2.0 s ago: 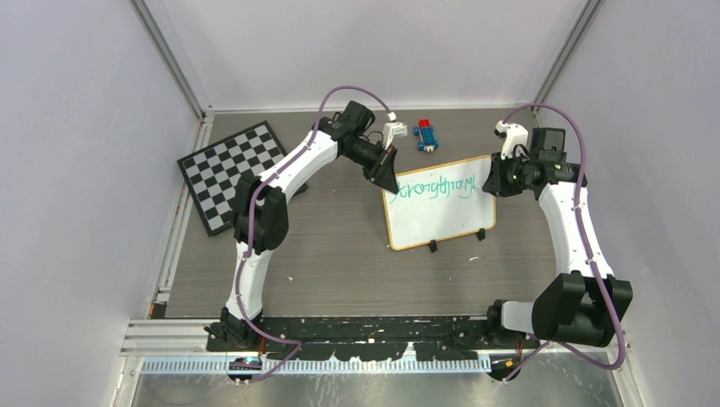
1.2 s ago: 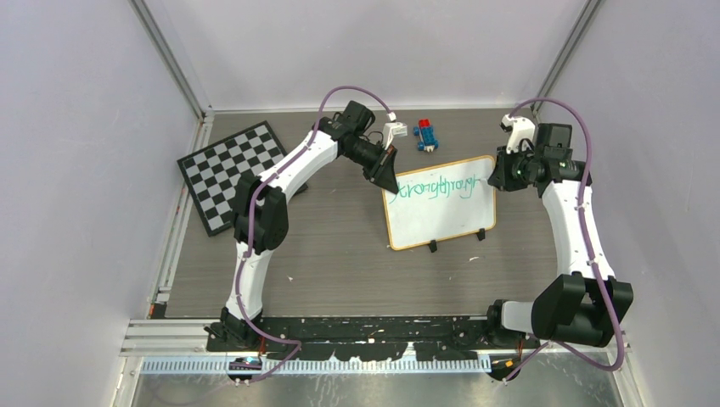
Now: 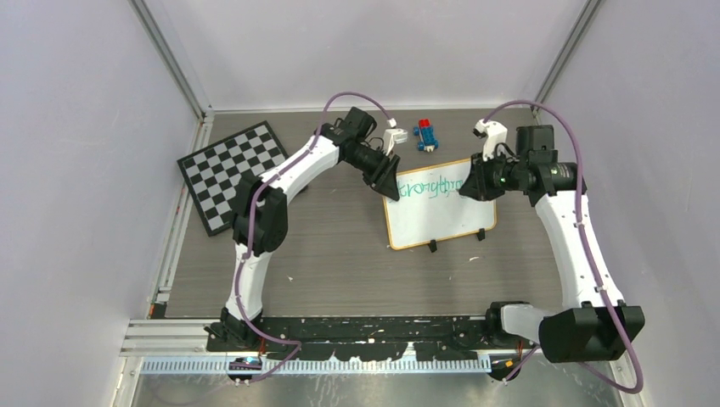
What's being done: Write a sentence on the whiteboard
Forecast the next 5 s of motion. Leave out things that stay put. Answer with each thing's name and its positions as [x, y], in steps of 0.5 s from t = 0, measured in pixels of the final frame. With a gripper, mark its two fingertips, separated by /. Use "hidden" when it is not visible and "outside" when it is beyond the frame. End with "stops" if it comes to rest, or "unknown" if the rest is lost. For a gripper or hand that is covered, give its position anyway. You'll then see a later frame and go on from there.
white marker pen: [470, 190] [434, 217] [421, 223] [417, 224] [419, 220] [423, 216] [421, 215] [420, 217] [424, 224] [426, 217] [426, 215]
robot's right gripper: [461, 191]/[464, 190] [428, 219]/[430, 217] [414, 224]/[417, 222] [410, 225]/[412, 222] [410, 225]/[413, 222] [419, 217]/[422, 214] [414, 216]/[417, 213] [414, 218]/[417, 215] [419, 227]/[422, 224] [420, 215]/[422, 213] [421, 212]/[424, 209]

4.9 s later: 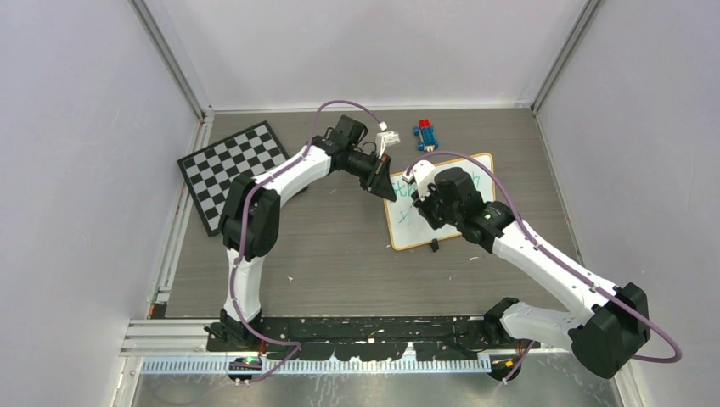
white marker pen: [426, 211] [426, 224] [426, 222] [428, 219] [429, 223] [431, 218] [431, 217] [433, 221] [441, 219] [451, 213] [451, 211]
robot's right gripper: [421, 211]/[424, 208] [423, 225]/[425, 223] [423, 223]/[425, 220] [426, 217]/[428, 214] [427, 224]/[430, 221] [434, 218]/[437, 216] [429, 217]/[432, 214] [431, 225]/[433, 223] [437, 219]/[440, 217] [447, 214]/[450, 212] [446, 213]/[449, 212]

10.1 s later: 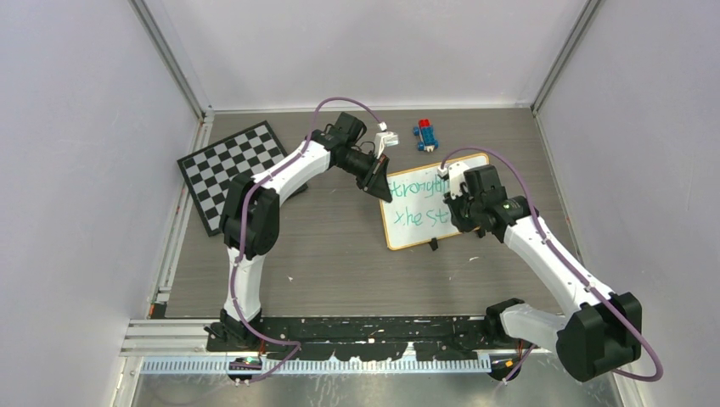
white marker pen: [456, 218] [458, 215] [462, 213] [461, 215] [464, 214] [462, 213] [464, 213] [467, 214] [468, 215] [469, 214] [474, 211]
robot's right gripper: [455, 221]/[458, 219] [455, 216]/[459, 215] [461, 214]/[465, 212] [459, 218]/[462, 216] [464, 218]/[468, 216] [460, 213]/[464, 212] [463, 211]/[466, 210] [468, 213]/[471, 212] [468, 217]/[471, 216] [469, 215]/[473, 214] [473, 211]/[477, 210]

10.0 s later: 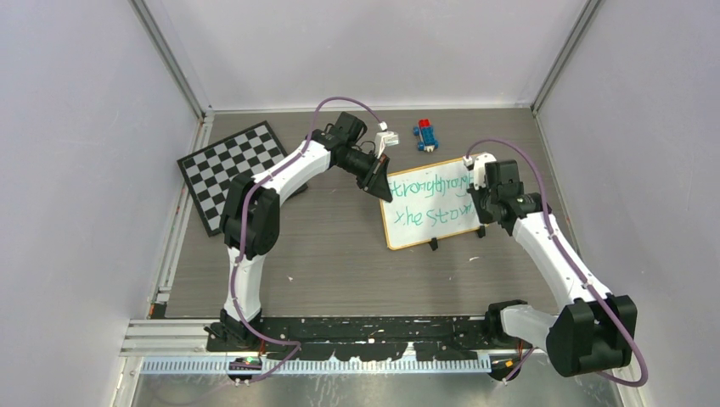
white marker pen: [480, 209] [480, 206] [465, 193] [457, 189] [453, 187] [453, 187] [451, 189] [431, 190] [409, 202] [404, 205] [403, 208]
green marker cap: hidden hidden hidden [258, 263] [258, 263] hidden [277, 239] [333, 212] [367, 217] stops
robot's left gripper: [392, 199]/[392, 199] [391, 196]/[394, 199] [368, 168]/[378, 177] [245, 213]/[261, 216] [246, 265]/[257, 270] [254, 264]/[259, 268] [273, 244]/[275, 246] [341, 209]/[342, 212] [361, 218]/[361, 222] stops
robot's right gripper: [482, 213]/[486, 212] [478, 210]/[482, 208] [457, 195]/[460, 193] [446, 190]/[449, 189] [443, 189]/[446, 188] [444, 189]/[447, 187] [441, 191]/[444, 190] [412, 189]/[413, 189] [397, 203]/[398, 203] [398, 208]/[399, 207] [397, 211]/[398, 210]

